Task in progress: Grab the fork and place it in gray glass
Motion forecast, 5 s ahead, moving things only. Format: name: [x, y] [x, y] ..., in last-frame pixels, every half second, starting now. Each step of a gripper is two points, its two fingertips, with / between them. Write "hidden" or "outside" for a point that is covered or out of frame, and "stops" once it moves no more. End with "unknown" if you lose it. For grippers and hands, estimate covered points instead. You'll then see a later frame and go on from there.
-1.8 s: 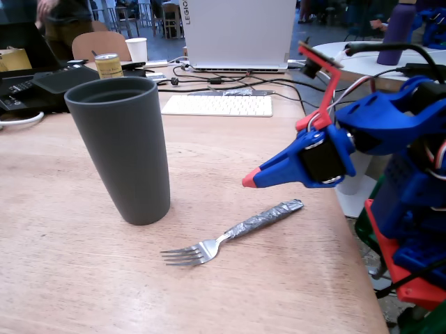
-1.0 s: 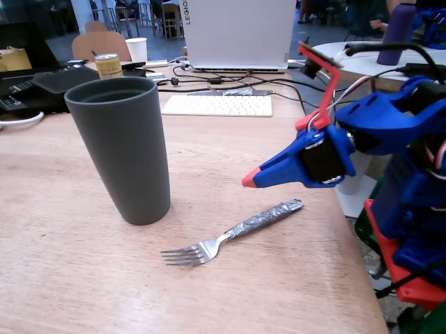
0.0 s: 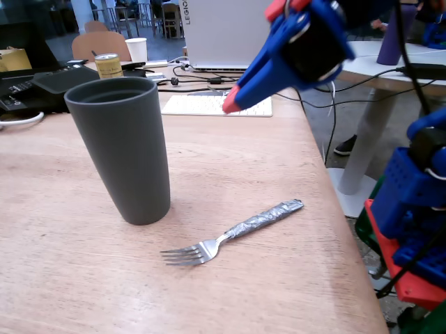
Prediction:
metal fork with taped handle: [233, 232] [233, 232] [233, 232] [233, 232] [233, 232] [233, 232] [233, 232] [233, 232] [233, 232] [228, 220] [224, 212]
gripper: [225, 113]/[225, 113] [288, 108]/[288, 108] [313, 157]/[313, 157] [306, 209]/[306, 209] [265, 218]/[265, 218] [265, 220]/[240, 193] [267, 198]/[246, 173] [243, 206]/[223, 174] [245, 218]/[225, 187] [232, 217]/[214, 186] [230, 217]/[228, 213]

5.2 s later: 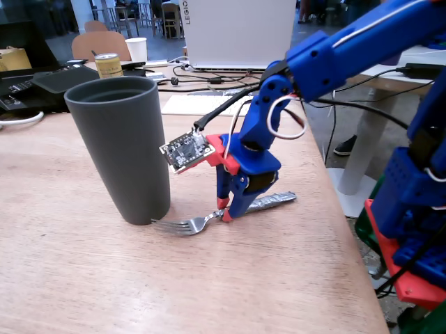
metal fork with taped handle: [224, 212] [193, 182] [127, 54] [118, 4] [54, 4] [47, 60] [71, 88] [100, 118] [111, 131] stops
gripper: [229, 217]/[226, 213] [217, 191]/[214, 186] [126, 59]/[124, 52] outside outside [28, 51]/[33, 48] [61, 93]/[65, 88] [67, 49]/[88, 31] [190, 54]/[198, 39] [230, 145]/[233, 127] [239, 183]/[239, 183]

